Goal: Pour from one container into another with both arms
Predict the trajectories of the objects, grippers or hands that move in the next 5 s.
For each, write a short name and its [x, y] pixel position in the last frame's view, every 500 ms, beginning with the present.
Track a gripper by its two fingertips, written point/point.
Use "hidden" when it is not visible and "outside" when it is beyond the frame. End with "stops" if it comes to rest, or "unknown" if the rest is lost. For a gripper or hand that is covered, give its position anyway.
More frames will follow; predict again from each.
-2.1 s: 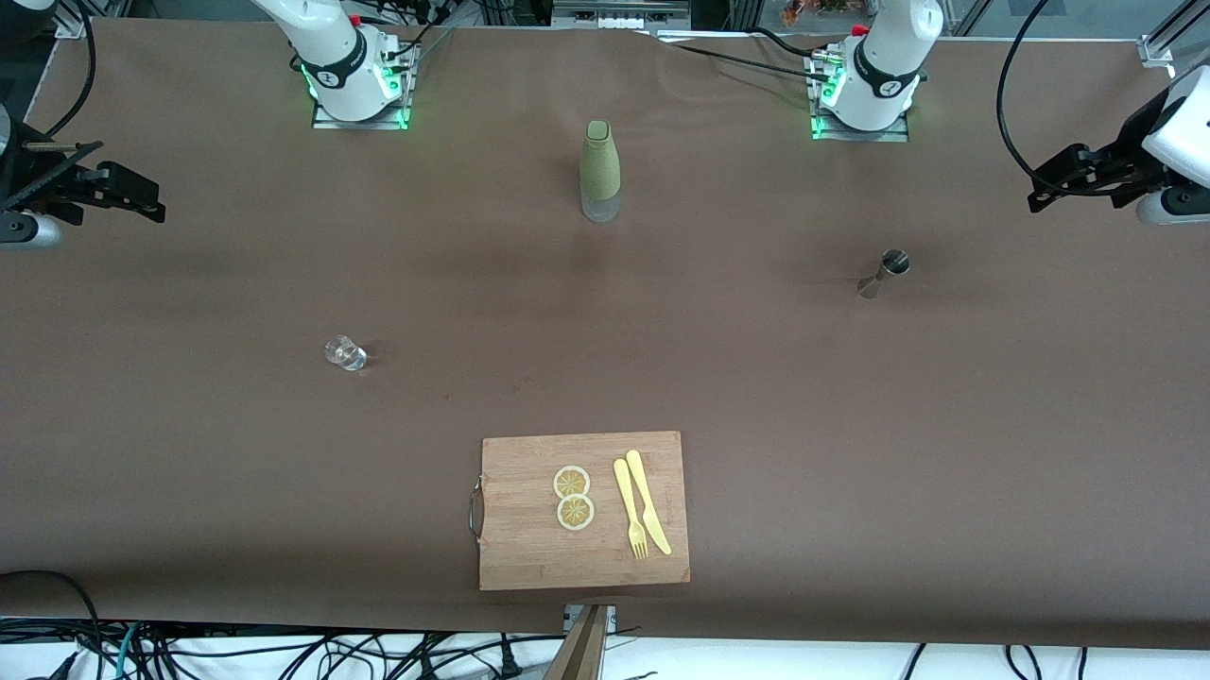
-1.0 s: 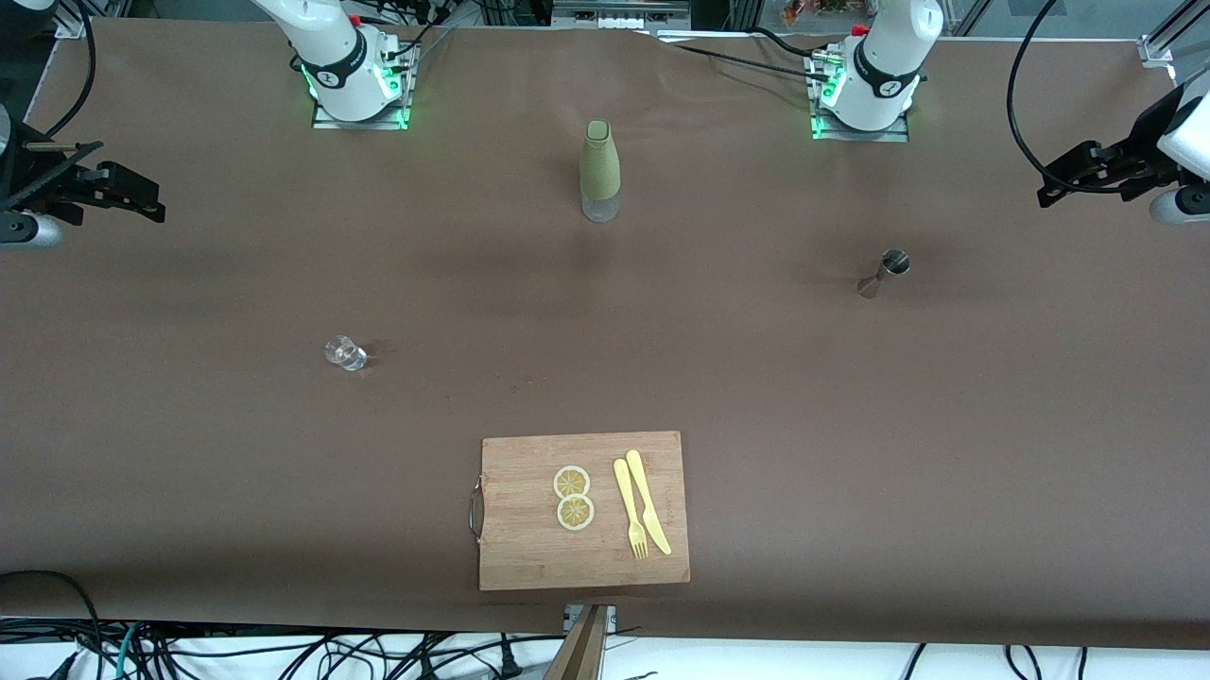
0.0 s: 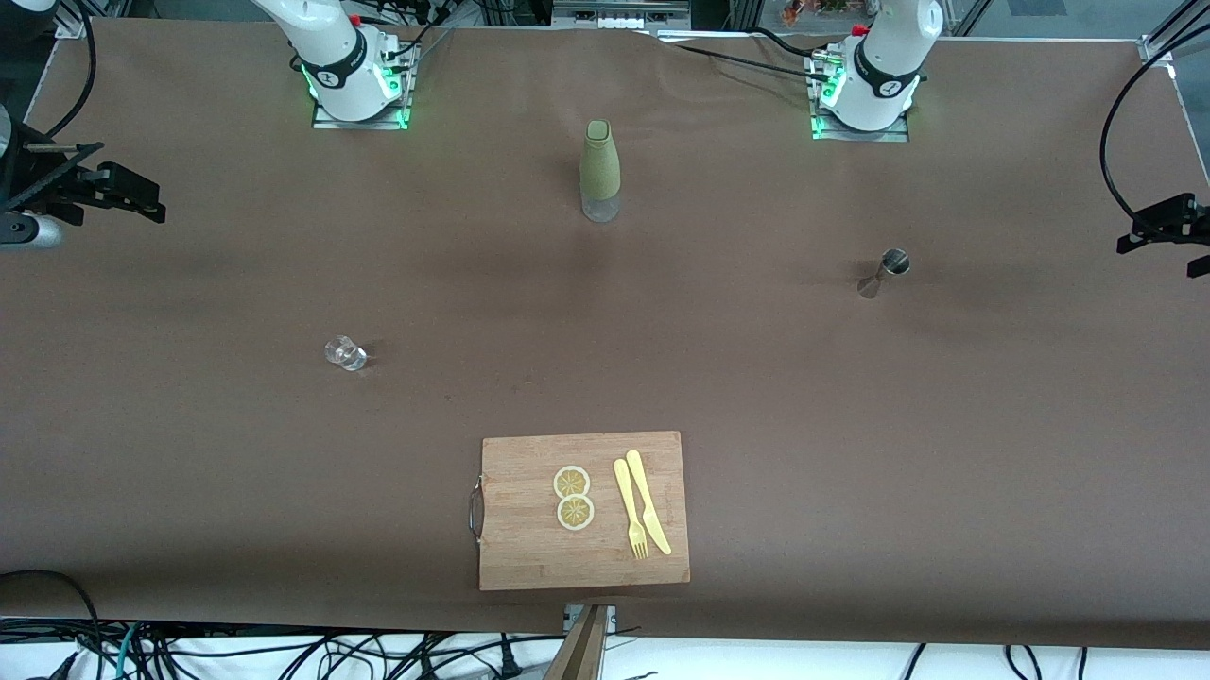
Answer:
robot's left gripper: [1120, 249]/[1184, 270] [1099, 274]/[1140, 308] [1049, 283]/[1071, 327] [993, 273]/[1005, 322] [943, 262]/[946, 308] [900, 262]/[900, 307] [881, 264]/[879, 308] [876, 260]/[874, 302] [874, 258]/[872, 295] stops
robot's right gripper: [82, 218]/[158, 217] [65, 233]/[135, 220] [88, 268]/[134, 226] [148, 285]/[169, 233] [205, 328]/[207, 272] [260, 365]/[264, 313] [317, 378]/[322, 331] [346, 381]/[349, 335] [360, 374]/[361, 337] [374, 358]/[374, 345] [382, 347]/[382, 337]

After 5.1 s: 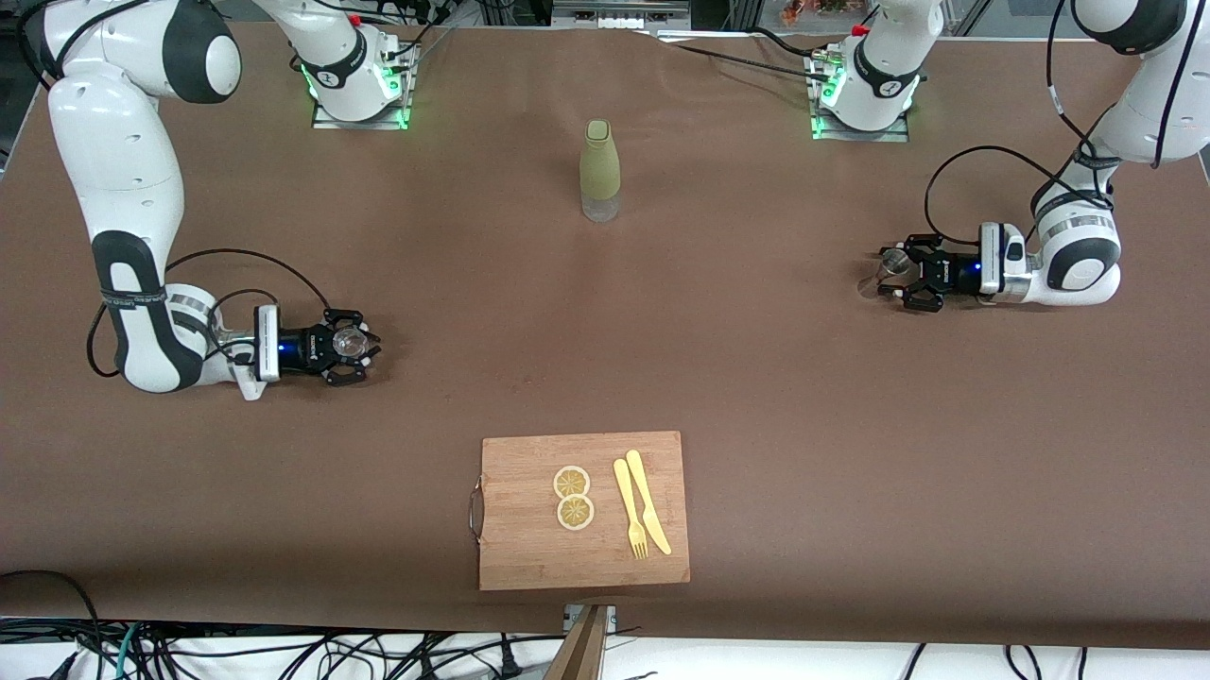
small clear glass: [350, 346] [363, 355] [369, 365] [368, 368] [364, 371] [359, 376] [351, 381] [347, 385] [352, 388] [357, 392] [429, 399]
metal jigger: [885, 272] [885, 271] [885, 270] [883, 269] [883, 268] [883, 268] [883, 268] [875, 275] [849, 296] [822, 318] [753, 345]
robot's left gripper: [880, 254]/[879, 288] [877, 258]/[876, 283] [877, 258]/[876, 284] [876, 261]/[875, 282] [873, 265]/[873, 282] [872, 263]/[871, 283] [871, 268]/[870, 278] [872, 269]/[872, 279] [878, 284]/[879, 294] [819, 318]/[820, 330] [736, 347]/[739, 359]
robot's right gripper: [385, 348]/[385, 338] [402, 355]/[401, 345] [405, 365]/[404, 355] [405, 368]/[404, 358] [401, 372]/[400, 363] [397, 377]/[396, 368] [393, 381]/[392, 372] [387, 382]/[386, 372] [382, 383]/[381, 373] [391, 397]/[391, 386] [478, 415]/[479, 404]

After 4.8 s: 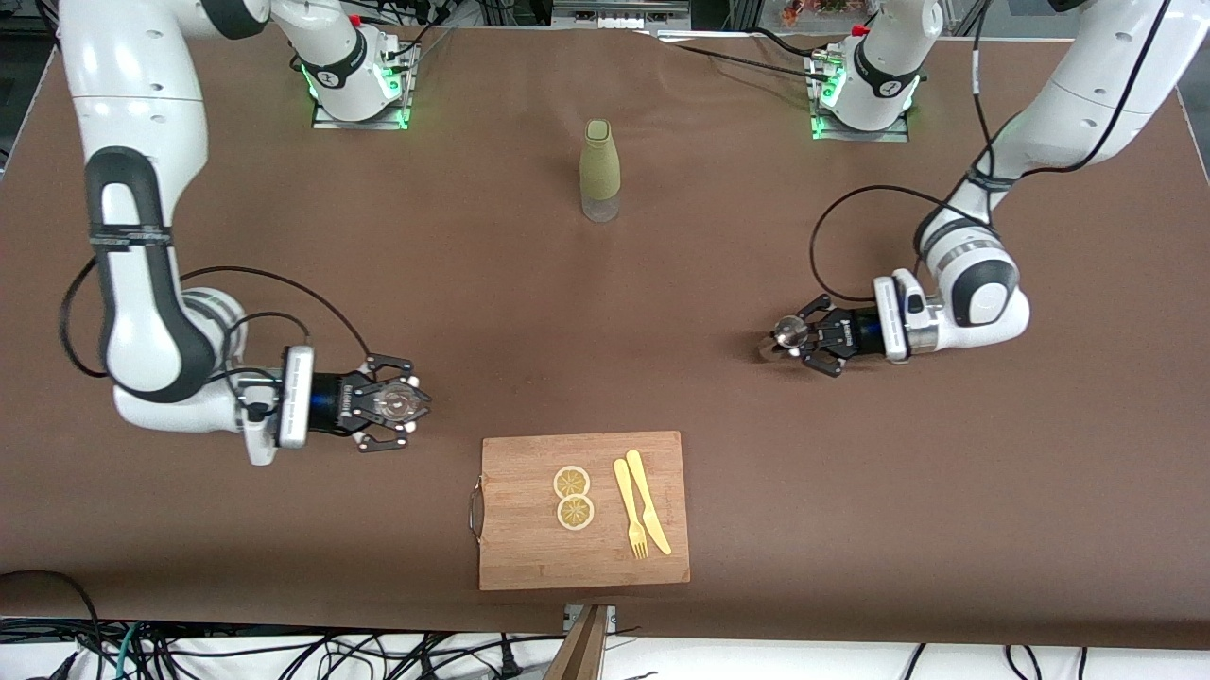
small clear glass: [395, 402] [480, 394] [541, 382] [577, 367] [592, 361] [601, 357] stops
metal jigger: [783, 338] [710, 354] [662, 362] [644, 361] [631, 359] stops
robot's left gripper: [771, 338]/[773, 350] [687, 359]/[691, 371] [645, 361]/[650, 372] [636, 365]/[642, 376] [622, 357]/[629, 367] stops
robot's right gripper: [438, 411]/[438, 400] [530, 410]/[531, 399] [576, 395]/[577, 384] [606, 384]/[606, 374] [616, 379]/[617, 369] [621, 378]/[622, 368] [613, 377]/[613, 368] stops

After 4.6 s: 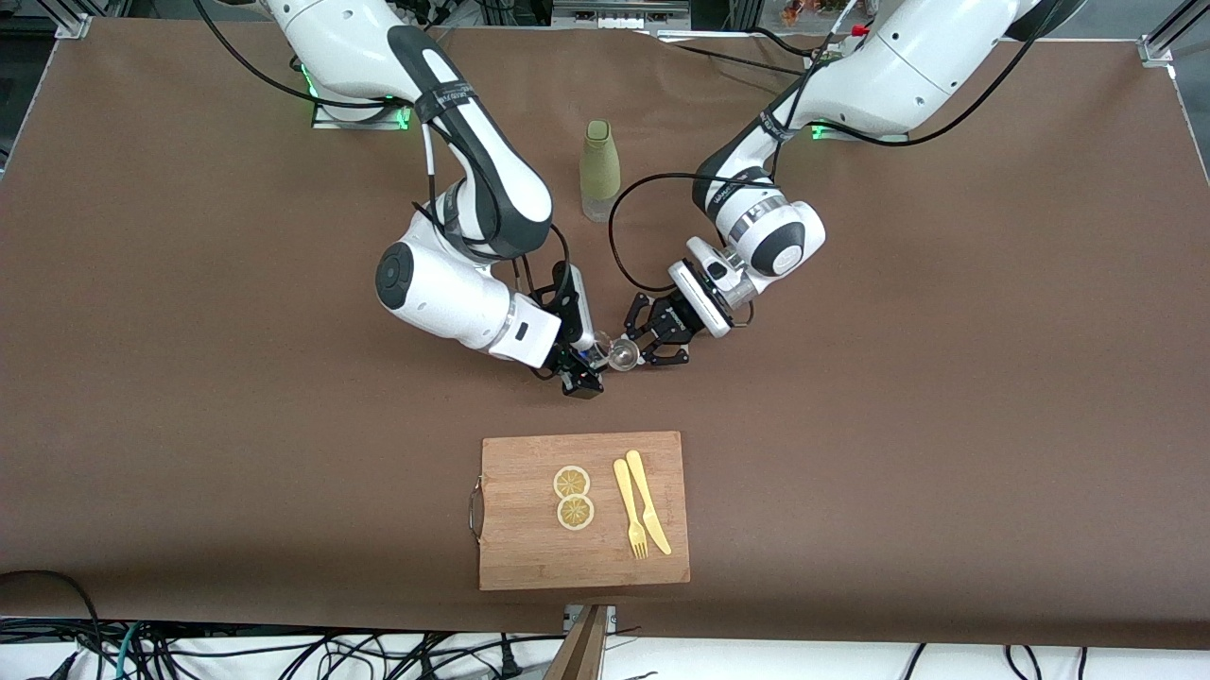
small clear glass: [599, 351] [602, 351] [604, 351] [606, 352] [580, 360] [457, 376] [345, 380] [332, 371] stops
metal jigger: [624, 355] [624, 355] [624, 355] [626, 357] [640, 366] [689, 384] [748, 392] [816, 362] [877, 316] [902, 287] [905, 283]
robot's left gripper: [614, 357]/[622, 368] [615, 358]/[622, 368] [614, 358]/[622, 368] [614, 358]/[622, 368] [625, 366]/[632, 376] [680, 387]/[688, 396] [729, 396]/[737, 407] [804, 364]/[807, 377] [875, 310]/[876, 322] [889, 286]/[888, 296] [887, 274]/[886, 284]
robot's right gripper: [606, 375]/[604, 366] [613, 378]/[611, 369] [613, 378]/[610, 370] [615, 377]/[614, 368] [607, 377]/[607, 367] [500, 396]/[500, 386] [356, 386]/[357, 376] [373, 377]/[373, 368] [370, 386]/[373, 362] [301, 399]/[309, 351] [185, 380]/[197, 326]

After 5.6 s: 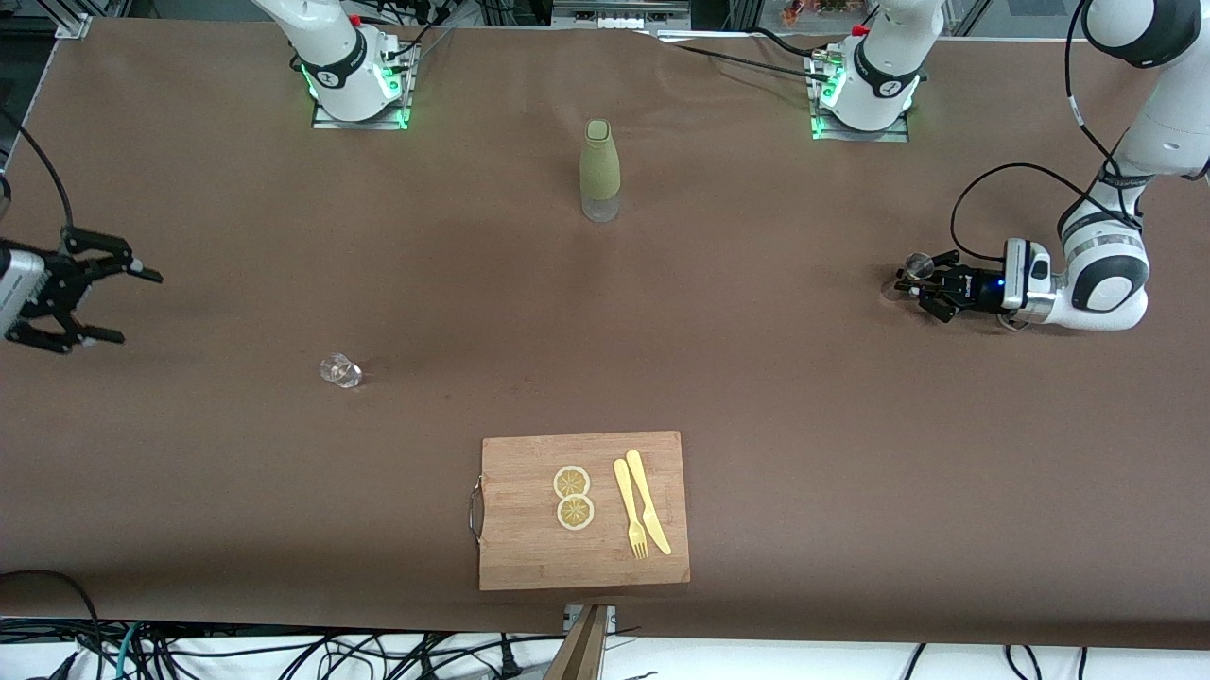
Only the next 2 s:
robot's left gripper: [897, 276]/[896, 286] [914, 265]/[911, 293] [999, 254]/[994, 300] [1082, 227]/[1085, 285] [1075, 198]/[1110, 252]
robot's right gripper: [120, 331]/[157, 277] [88, 237]/[146, 205] [112, 203]/[182, 203] [71, 227]/[145, 231] [83, 216]/[156, 220]

